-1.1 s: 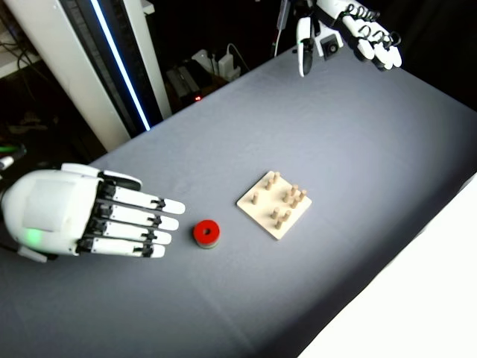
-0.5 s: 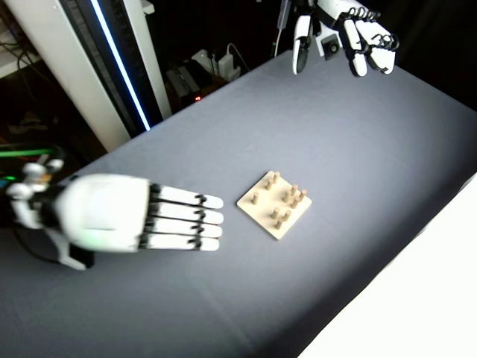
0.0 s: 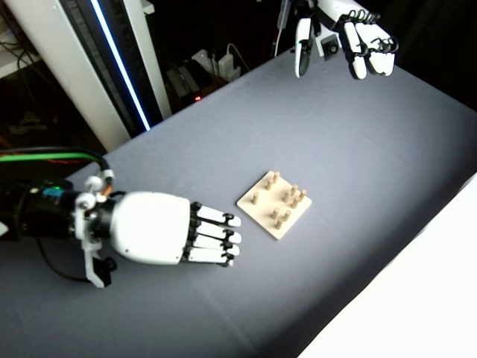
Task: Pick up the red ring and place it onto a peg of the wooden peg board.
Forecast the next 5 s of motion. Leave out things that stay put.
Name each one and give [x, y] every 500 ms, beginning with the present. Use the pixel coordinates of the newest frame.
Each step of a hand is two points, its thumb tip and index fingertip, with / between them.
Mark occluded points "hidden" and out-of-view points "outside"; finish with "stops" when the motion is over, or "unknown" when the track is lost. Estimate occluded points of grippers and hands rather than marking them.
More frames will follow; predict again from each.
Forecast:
left robot hand: [194, 222]/[238, 222] [194, 227]/[229, 225] [195, 231]/[220, 227] [199, 226]/[223, 221] [212, 211]/[236, 206] [241, 188]/[265, 182] [246, 191]/[270, 185] [247, 189]/[271, 183] [248, 187]/[272, 181] [246, 191]/[270, 185] [243, 193]/[269, 186]

